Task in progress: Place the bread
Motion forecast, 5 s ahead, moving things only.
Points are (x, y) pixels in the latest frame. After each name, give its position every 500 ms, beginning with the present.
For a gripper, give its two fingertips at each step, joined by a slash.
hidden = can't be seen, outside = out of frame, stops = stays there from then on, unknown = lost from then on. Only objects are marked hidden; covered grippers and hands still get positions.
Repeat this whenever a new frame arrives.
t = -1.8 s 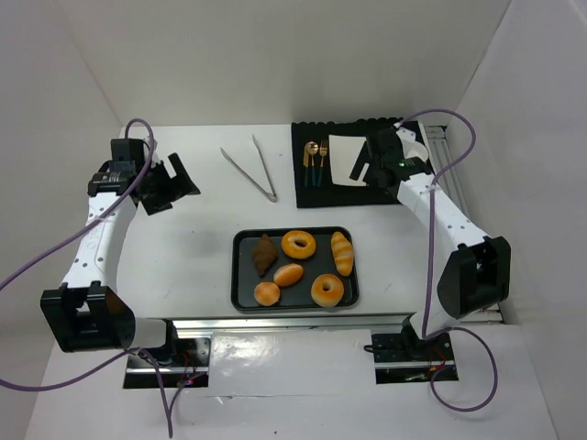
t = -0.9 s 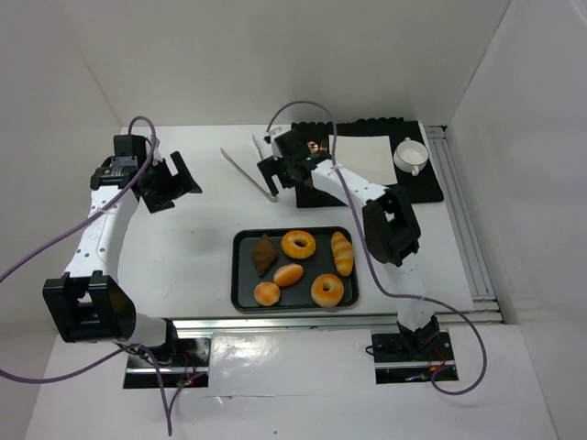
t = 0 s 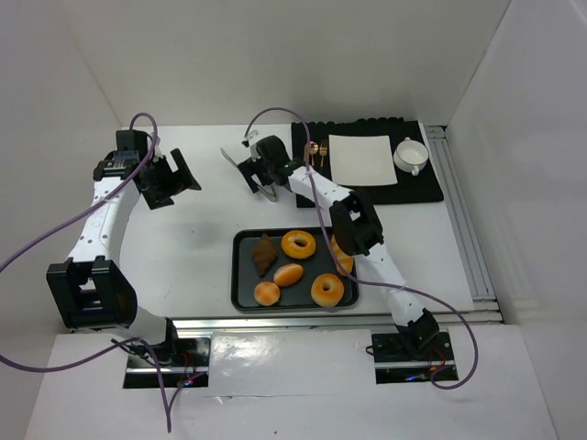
metal tongs: (255, 170) (254, 169) (292, 188) (324, 233) (329, 251) (329, 253) (331, 233) (363, 183) (376, 164) (383, 168) (366, 231)
glazed orange bagel: (298, 244) (298, 244) (298, 244) (298, 244) (298, 244) (299, 243) (298, 221) (342, 167) (362, 152) stops
robot's right gripper: (250, 185)/(269, 171) (247, 177)/(253, 173) (282, 176)/(288, 174) (317, 240)/(334, 239) (322, 250)/(340, 251) (324, 256)/(339, 256) (327, 234)/(333, 234) (369, 176)/(375, 177) (376, 165)/(382, 167) (379, 158)/(393, 162) (356, 243)/(371, 244)

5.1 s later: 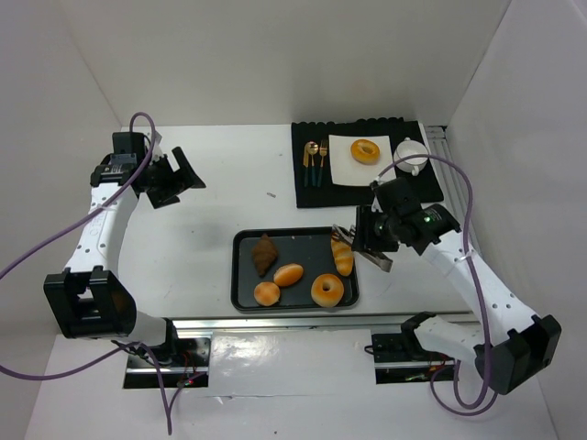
metal tongs: (360, 247) (358, 259) (358, 259) (359, 265) (358, 243) (365, 180) (359, 157) (359, 148) (310, 212) (295, 255) (291, 258)
long striped bread roll: (342, 253) (342, 253) (342, 253) (342, 253) (334, 234) (350, 173) (348, 154) stops
robot's right gripper: (353, 248)/(369, 248) (350, 259)/(367, 258) (349, 262)/(368, 260) (349, 268)/(368, 266) (352, 243)/(358, 242) (361, 179)/(366, 180) (353, 155)/(360, 156) (351, 144)/(366, 145) (301, 234)/(314, 229) (289, 259)/(305, 253) (283, 264)/(300, 257)

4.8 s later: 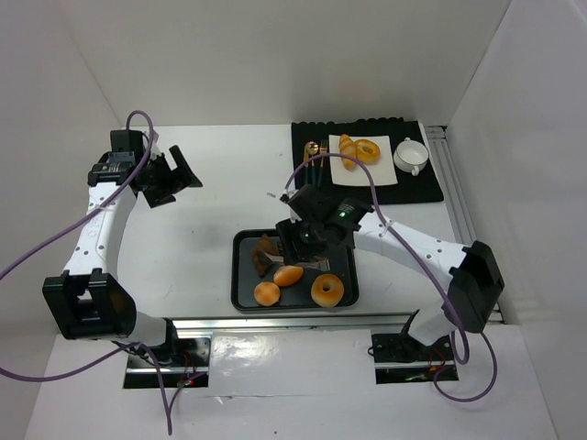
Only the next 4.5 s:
metal tongs: (293, 258) (287, 258) (290, 241) (336, 208) (383, 174) (386, 169) (374, 162) (304, 164) (275, 172) (271, 175)
dark brown croissant: (264, 254) (263, 254) (269, 235) (323, 203) (379, 170) stops
robot's right gripper: (285, 262)/(302, 256) (279, 264)/(296, 256) (284, 245)/(297, 239) (369, 185)/(385, 187) (383, 176)/(397, 180) (376, 171)/(397, 176) (371, 156)/(390, 159) (285, 164)/(303, 159) (267, 180)/(286, 174) (265, 145)/(293, 142)

